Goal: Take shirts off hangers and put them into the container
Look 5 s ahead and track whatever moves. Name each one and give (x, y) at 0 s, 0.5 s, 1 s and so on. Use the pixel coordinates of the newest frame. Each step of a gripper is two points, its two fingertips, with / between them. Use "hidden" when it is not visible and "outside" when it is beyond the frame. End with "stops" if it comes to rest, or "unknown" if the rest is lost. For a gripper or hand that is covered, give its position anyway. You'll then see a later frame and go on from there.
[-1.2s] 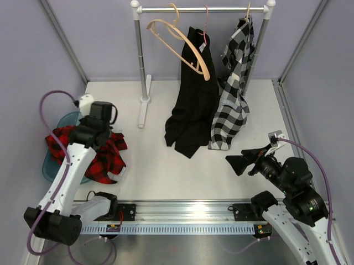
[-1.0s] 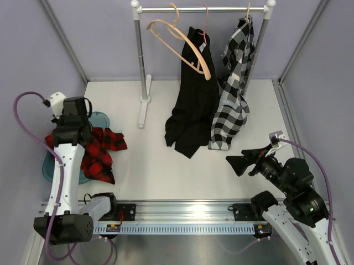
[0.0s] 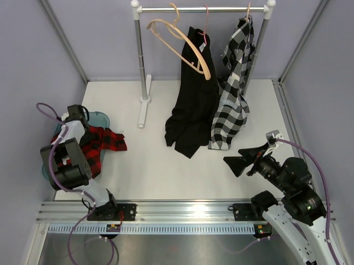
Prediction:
robot's left gripper: (75, 150)/(85, 143) (67, 130)/(85, 116) (72, 161)/(91, 147) (81, 163)/(99, 152) (85, 160)/(90, 157) (76, 134)/(76, 134) (85, 138)/(86, 138) (81, 121)/(98, 111) (117, 136)/(133, 136) (117, 144)/(131, 147) (115, 144)/(127, 149)

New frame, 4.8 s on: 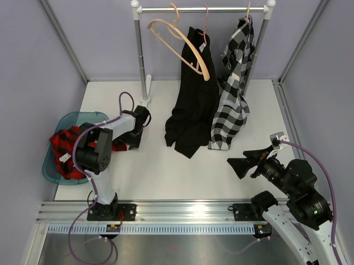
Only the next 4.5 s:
robot's left gripper: (116, 144)/(129, 148) (115, 146)/(124, 149) (116, 147)/(116, 147) (109, 136)/(109, 136) (66, 133)/(66, 133) (76, 150)/(76, 150) (60, 135)/(74, 121) (73, 128)/(95, 118) (75, 151)/(99, 148) (79, 158)/(103, 155)
robot's right gripper: (228, 158)/(243, 151) (228, 159)/(243, 152) (228, 159)/(243, 152) (228, 159)/(243, 152) (228, 159)/(243, 153) (229, 160)/(243, 153) (232, 157)/(247, 150) (249, 148)/(268, 143) (267, 149)/(290, 148) (270, 154)/(293, 152)

